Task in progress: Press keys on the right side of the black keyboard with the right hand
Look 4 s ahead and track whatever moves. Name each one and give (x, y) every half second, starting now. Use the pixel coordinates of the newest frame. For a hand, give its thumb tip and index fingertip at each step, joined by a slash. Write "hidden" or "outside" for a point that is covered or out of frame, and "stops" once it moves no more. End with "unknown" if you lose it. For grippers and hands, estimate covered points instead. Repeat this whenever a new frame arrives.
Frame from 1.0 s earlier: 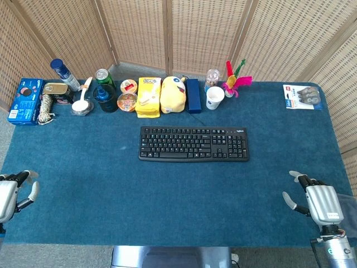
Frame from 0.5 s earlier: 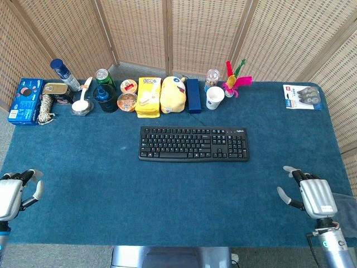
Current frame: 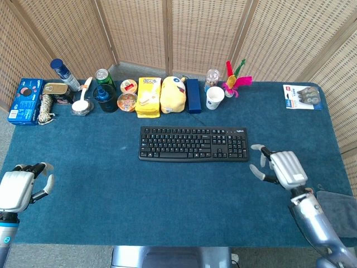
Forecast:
left robot hand: (52, 175)/(53, 168) (59, 172)/(59, 165) (60, 171)/(60, 164) (60, 171)/(60, 165) (58, 172)/(58, 165) (56, 173)/(56, 166) (54, 174)/(54, 169) (48, 181)/(49, 176) (49, 190)/(51, 184)
right robot hand: (251, 166)/(251, 147) (240, 145)/(239, 140) (230, 146)/(230, 142) (222, 154)/(223, 150) (218, 155)/(220, 151) (217, 154)/(219, 151) (222, 151)/(224, 147) (248, 154)/(248, 143) (268, 177)/(269, 162)

